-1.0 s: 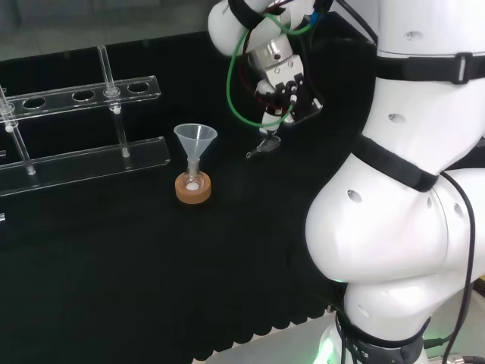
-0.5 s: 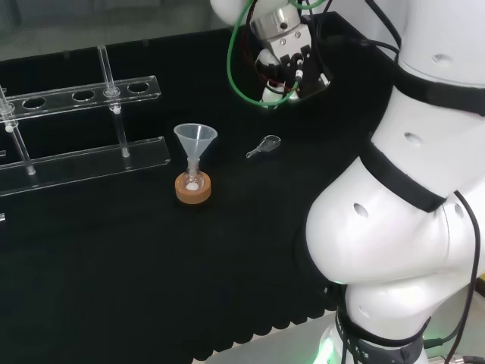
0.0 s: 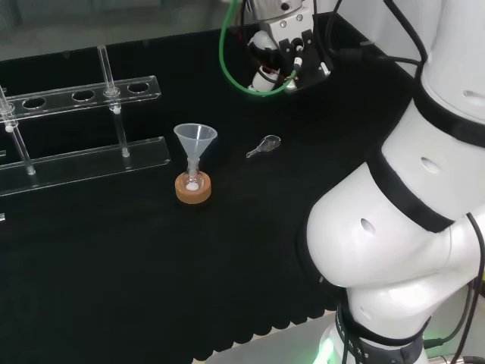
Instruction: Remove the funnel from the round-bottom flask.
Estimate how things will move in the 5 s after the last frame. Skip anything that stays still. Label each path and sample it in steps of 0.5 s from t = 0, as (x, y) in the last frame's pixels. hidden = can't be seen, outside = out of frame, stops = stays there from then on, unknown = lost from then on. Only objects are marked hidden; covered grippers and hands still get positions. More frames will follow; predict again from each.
translucent plastic funnel: (195, 143) (195, 143) (195, 143) (195, 143) (195, 143) (195, 143) (195, 143) (195, 143) (205, 146) (211, 146) (208, 142)
robot's hand: (262, 74) (234, 85) (212, 98) (201, 108) (185, 118) (180, 126) (181, 134) (179, 138) (187, 147) (191, 145) (187, 143)

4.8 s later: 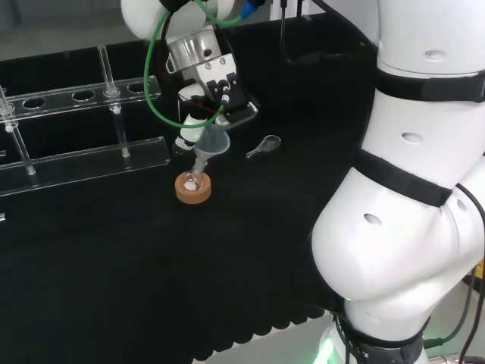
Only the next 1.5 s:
translucent plastic funnel: (209, 145) (205, 138) (202, 130) (202, 116)
robot's hand: (189, 145) (184, 139) (180, 134) (181, 120)

